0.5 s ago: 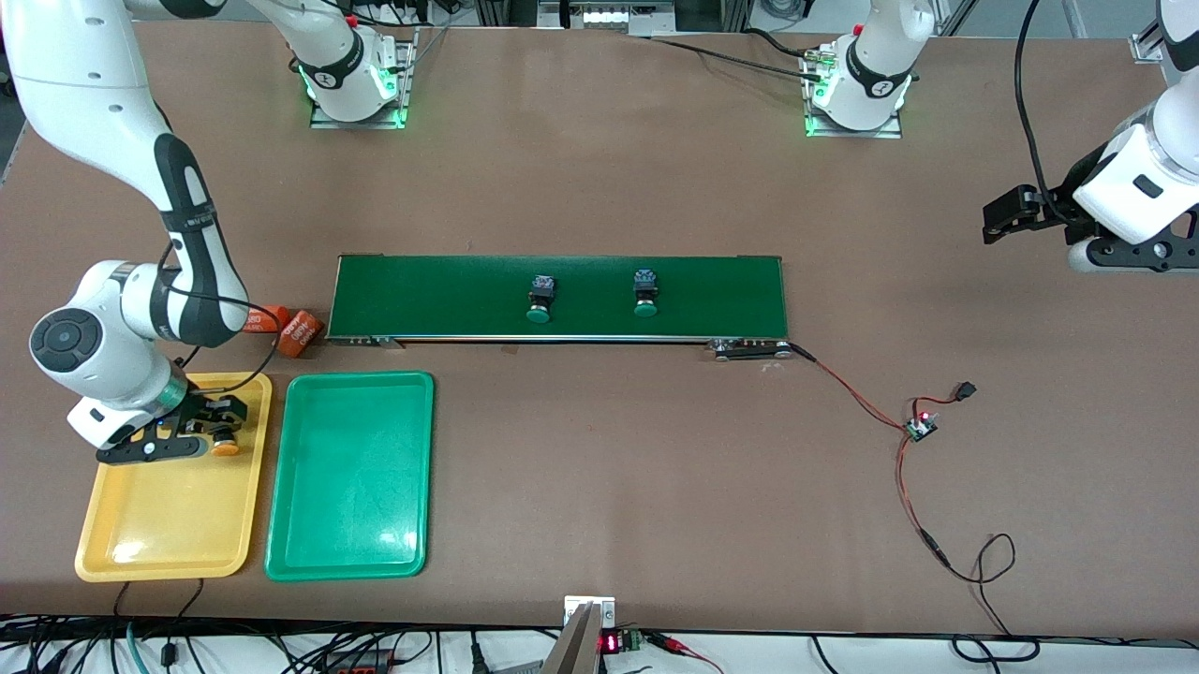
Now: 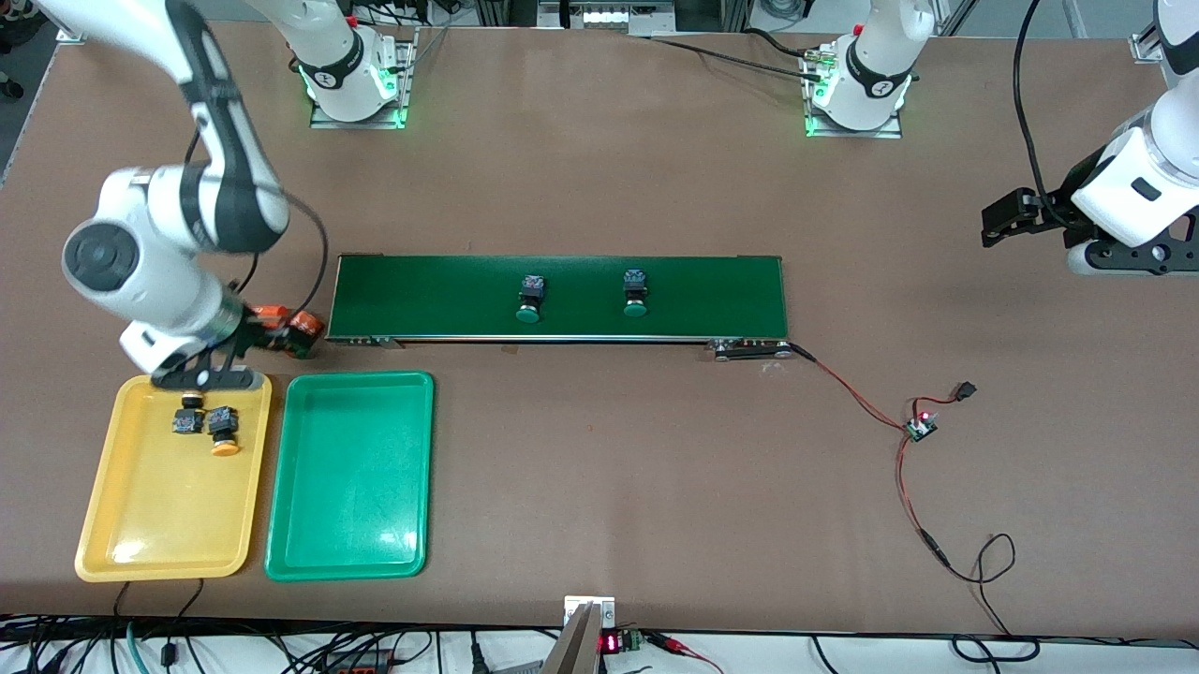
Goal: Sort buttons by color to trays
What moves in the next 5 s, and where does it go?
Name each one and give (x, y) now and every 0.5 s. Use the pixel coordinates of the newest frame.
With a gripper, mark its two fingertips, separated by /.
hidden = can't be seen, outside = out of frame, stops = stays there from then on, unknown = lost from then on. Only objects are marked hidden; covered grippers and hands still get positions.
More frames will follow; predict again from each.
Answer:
green-capped push button: (530, 298) (519, 298) (508, 299) (498, 300) (486, 300) (474, 296) (462, 297) (421, 334) (363, 393) (351, 411) (351, 417)
green-capped push button: (635, 292) (624, 292) (614, 292) (603, 292) (591, 292) (580, 292) (569, 292) (557, 292) (546, 292) (535, 292) (524, 292)
robot's right gripper: (246, 352)/(303, 352) (361, 281)/(415, 287) (438, 275)/(489, 279) (442, 286)/(493, 289) (446, 287)/(496, 290) (454, 291)/(499, 293) (456, 300)/(478, 301) (387, 350)/(413, 351) (332, 403)/(356, 405) (333, 420)/(357, 422) (333, 404)/(385, 405)

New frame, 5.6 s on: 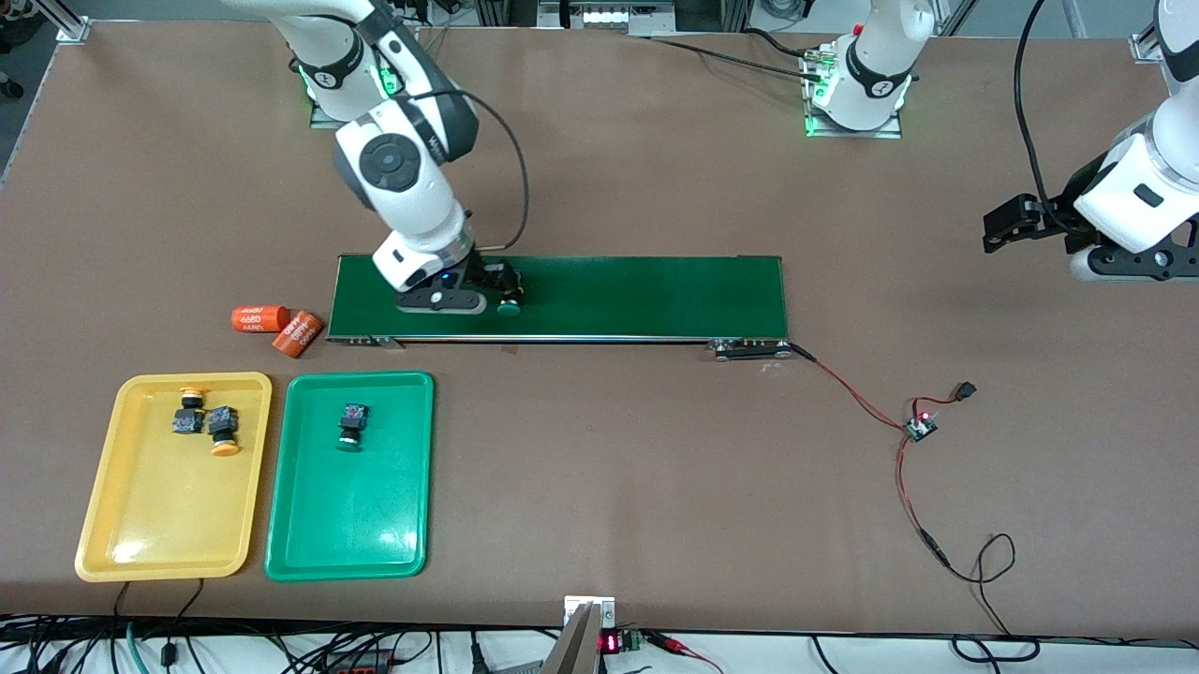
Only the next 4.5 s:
green-capped push button: (510, 292) (498, 292) (488, 295) (450, 326) (389, 391) (383, 429) (390, 440) stops
robot's right gripper: (454, 295)/(505, 297) (471, 284)/(521, 283) (485, 286)/(512, 285) (452, 321)/(475, 321) (371, 402)/(395, 403) (364, 425)/(388, 427) (342, 426)/(391, 430) (236, 373)/(299, 377) (127, 251)/(201, 259) (151, 243)/(221, 250)

